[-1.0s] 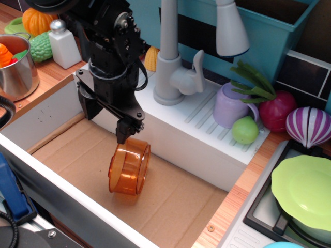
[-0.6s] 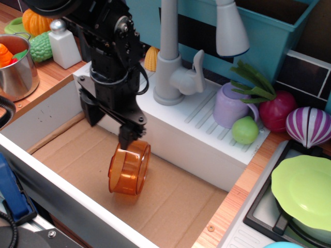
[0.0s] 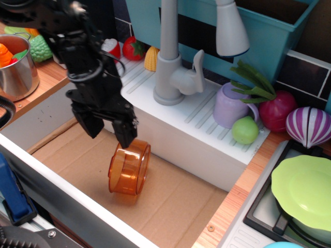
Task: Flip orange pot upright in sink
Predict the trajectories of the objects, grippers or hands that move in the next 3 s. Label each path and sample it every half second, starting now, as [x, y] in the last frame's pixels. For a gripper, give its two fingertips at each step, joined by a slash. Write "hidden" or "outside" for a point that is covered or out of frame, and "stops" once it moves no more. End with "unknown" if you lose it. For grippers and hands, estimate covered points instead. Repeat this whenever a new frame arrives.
transparent orange pot: [130, 166] [130, 166] [130, 166] [131, 165] [137, 162] [126, 157] [116, 150]
black robot gripper: [94, 137]/[125, 148] [95, 145]/[124, 149] [99, 152]/[127, 154] [118, 153]/[146, 155] [133, 161]/[149, 164] [128, 159]/[138, 162] [122, 158]/[131, 164]

